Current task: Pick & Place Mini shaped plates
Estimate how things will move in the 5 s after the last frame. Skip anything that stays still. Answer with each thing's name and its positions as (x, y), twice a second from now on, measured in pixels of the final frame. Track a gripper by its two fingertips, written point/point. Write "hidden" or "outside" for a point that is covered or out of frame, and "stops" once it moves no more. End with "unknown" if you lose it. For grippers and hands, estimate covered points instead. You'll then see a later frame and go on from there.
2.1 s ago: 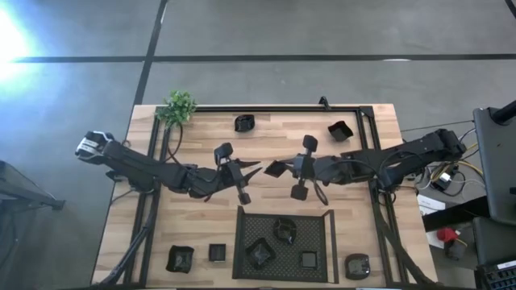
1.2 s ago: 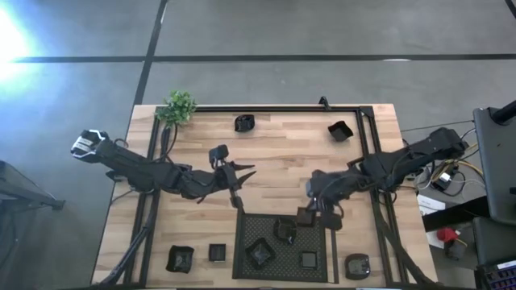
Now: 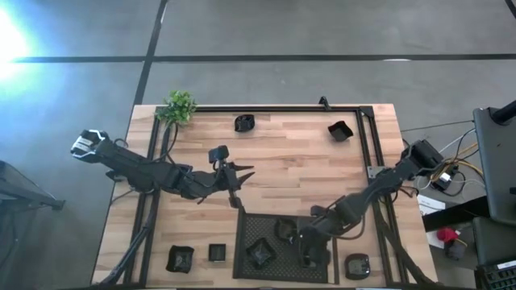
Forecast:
robot's right gripper: (309, 245)/(309, 244) (308, 243)/(308, 243) (305, 237)/(305, 236) (305, 239)/(305, 238) (311, 248)/(312, 248) (314, 251)/(314, 251) (312, 253)/(312, 252) (313, 255)/(313, 255) (314, 257)/(314, 254) (316, 259)/(316, 256) (315, 258)/(315, 258)

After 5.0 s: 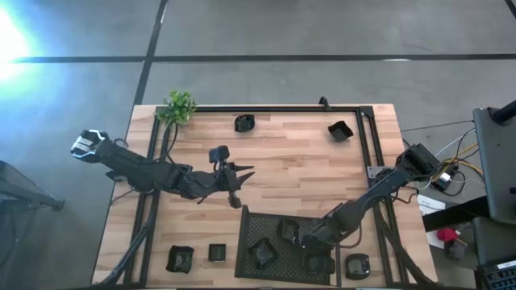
robot's left gripper: (253, 167)/(255, 171) (253, 167)/(255, 171) (253, 167)/(255, 171) (253, 167)/(255, 171) (251, 166)/(252, 170) (235, 177)/(236, 181) (211, 217)/(211, 221) (193, 231)/(191, 235) (188, 241)/(186, 245) stops
robot's right gripper: (315, 258)/(315, 258) (312, 259)/(312, 259) (312, 260)/(312, 256) (311, 258)/(311, 254) (301, 248)/(300, 244) (298, 221)/(298, 217) (300, 217)/(299, 213) (297, 214)/(296, 210) stops

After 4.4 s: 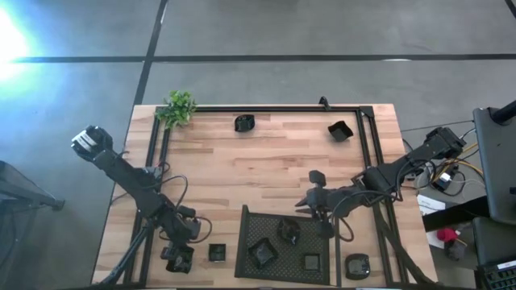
black scalloped square bowl: (180, 259) (180, 259) (180, 258) (181, 257) (182, 258) (183, 258) (189, 255) (215, 247) (251, 242) (265, 249) (270, 254)
robot's left gripper: (188, 244)/(187, 248) (188, 245)/(187, 248) (187, 243)/(185, 246) (186, 243)/(185, 247) (183, 246)/(183, 246) (190, 250)/(190, 250) (197, 242)/(197, 242) (219, 224)/(219, 224) (254, 218)/(254, 218) (266, 238)/(266, 238) (274, 240)/(274, 240)

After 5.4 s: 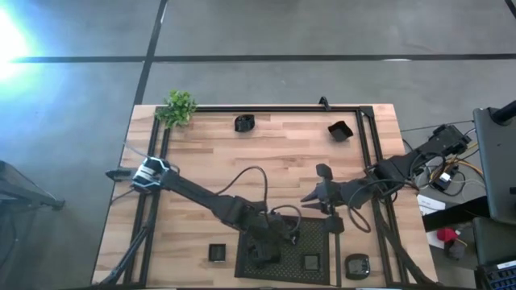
robot's left gripper: (271, 237)/(271, 237) (266, 234)/(266, 234) (265, 237)/(265, 237) (264, 238)/(264, 240) (265, 239)/(265, 242) (266, 236)/(265, 239) (267, 229)/(266, 232) (238, 226)/(238, 230) (216, 240)/(215, 243) (214, 245)/(213, 248) (213, 241)/(213, 244)

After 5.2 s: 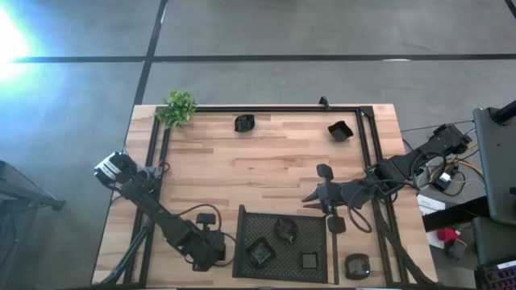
small black square plate: (217, 252) (217, 254) (217, 255) (215, 253) (212, 243) (222, 201) (239, 176) (258, 171) (267, 172) (272, 174) (274, 175)
robot's left gripper: (215, 243)/(214, 246) (214, 245)/(214, 248) (215, 248)/(215, 251) (214, 249)/(214, 249) (210, 238)/(210, 238) (210, 197)/(210, 197) (232, 171)/(232, 171) (249, 166)/(249, 166) (260, 168)/(260, 168) (264, 173)/(264, 173) (264, 174)/(264, 174)
robot's right gripper: (304, 206)/(303, 203) (304, 206)/(303, 202) (304, 206)/(303, 203) (304, 206)/(303, 203) (304, 206)/(303, 203) (301, 203)/(300, 199) (291, 186)/(291, 183) (283, 179)/(284, 172) (278, 175)/(279, 168) (278, 175)/(279, 169) (279, 171)/(279, 171)

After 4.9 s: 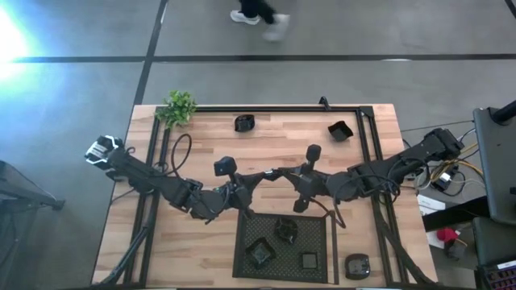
small black square plate: (272, 175) (279, 175) (292, 188) (298, 210) (299, 231) (305, 245) (308, 255) (309, 258) stops
robot's left gripper: (264, 174)/(264, 174) (263, 172)/(265, 176) (251, 167)/(254, 171) stops
robot's right gripper: (279, 171)/(279, 171) (280, 170)/(280, 170) (301, 174)/(301, 174) (303, 206)/(303, 206) (306, 227)/(306, 227) (311, 244)/(311, 244) (313, 250)/(313, 250) (314, 254)/(314, 254) (312, 258)/(312, 255) stops

